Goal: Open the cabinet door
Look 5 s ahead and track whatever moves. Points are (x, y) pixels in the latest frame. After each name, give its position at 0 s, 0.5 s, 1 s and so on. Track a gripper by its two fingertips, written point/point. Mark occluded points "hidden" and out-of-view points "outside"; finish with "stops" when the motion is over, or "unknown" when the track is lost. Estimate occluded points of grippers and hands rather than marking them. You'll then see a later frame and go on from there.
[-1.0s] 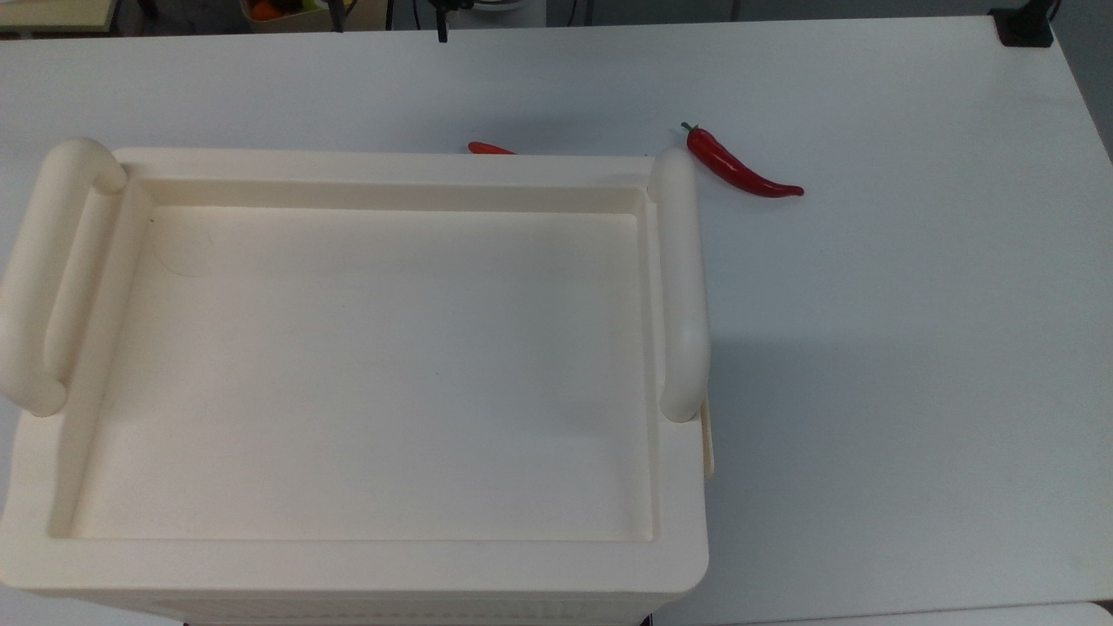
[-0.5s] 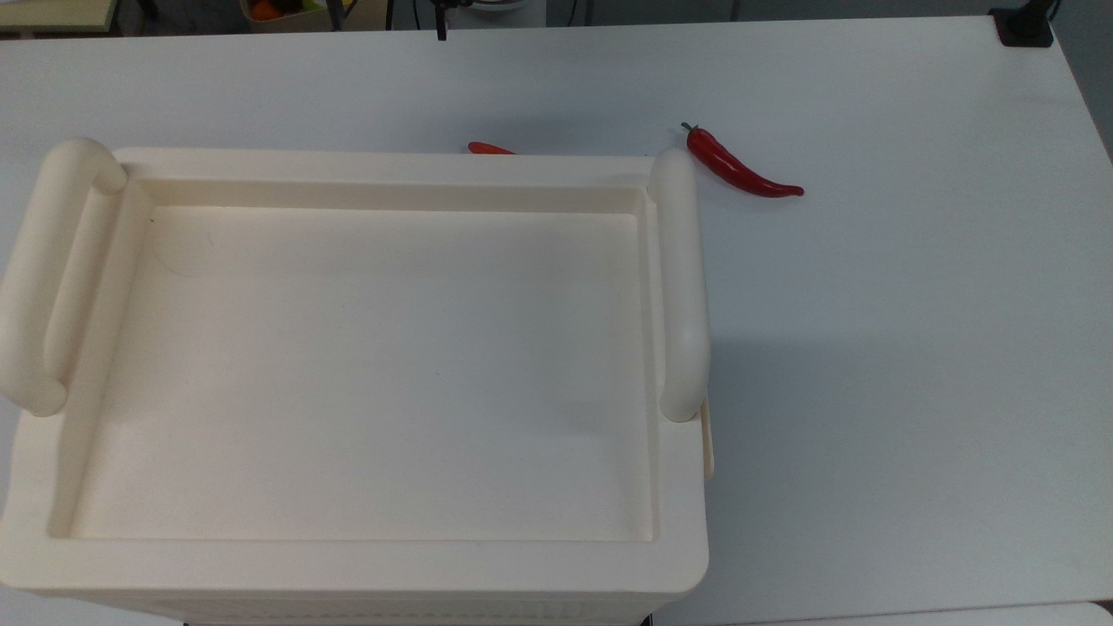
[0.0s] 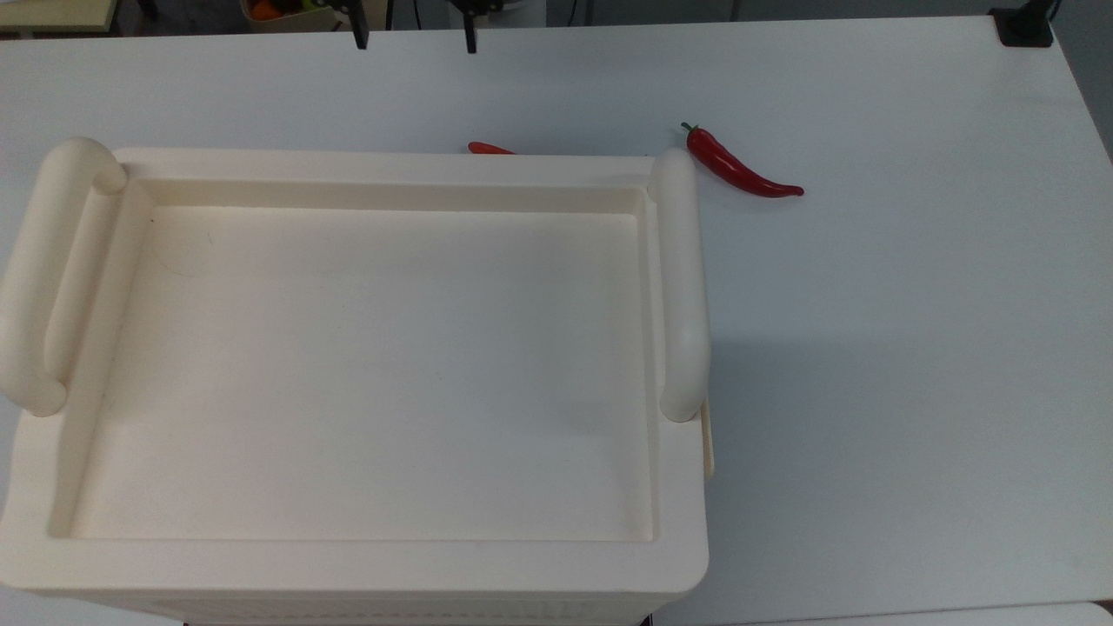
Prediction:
gripper: (374, 48)/(473, 51) (459, 149)/(567, 148) (493, 228)/(605, 225) (538, 253)/(601, 251) (556, 251)/(582, 251) (555, 246)/(576, 245) (537, 244)/(594, 245) (538, 251)/(590, 251) (535, 249)/(595, 251) (563, 252)/(611, 252) (571, 260)/(587, 260)

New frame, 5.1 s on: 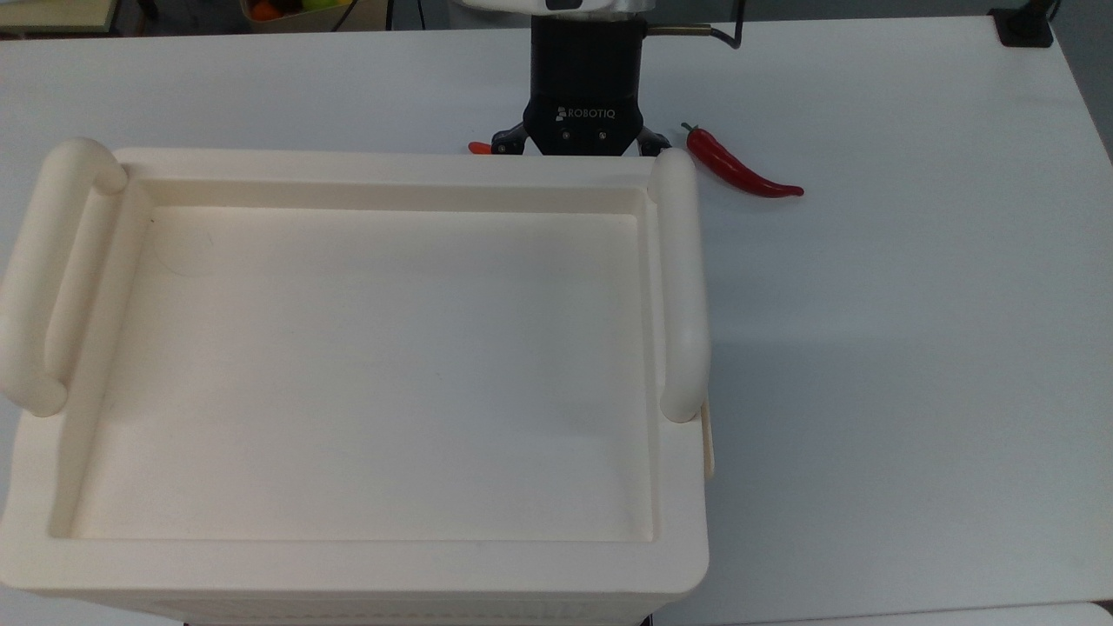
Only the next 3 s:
cream cabinet door: hidden hidden (435, 212) (432, 204) (428, 195) (411, 169) (362, 132)
gripper: (571, 260)/(587, 260) (566, 223)/(583, 224) (511, 165)/(602, 173) (499, 71)/(622, 79) (525, 132)/(654, 134) (502, 131)/(621, 137) (461, 73)/(574, 82)

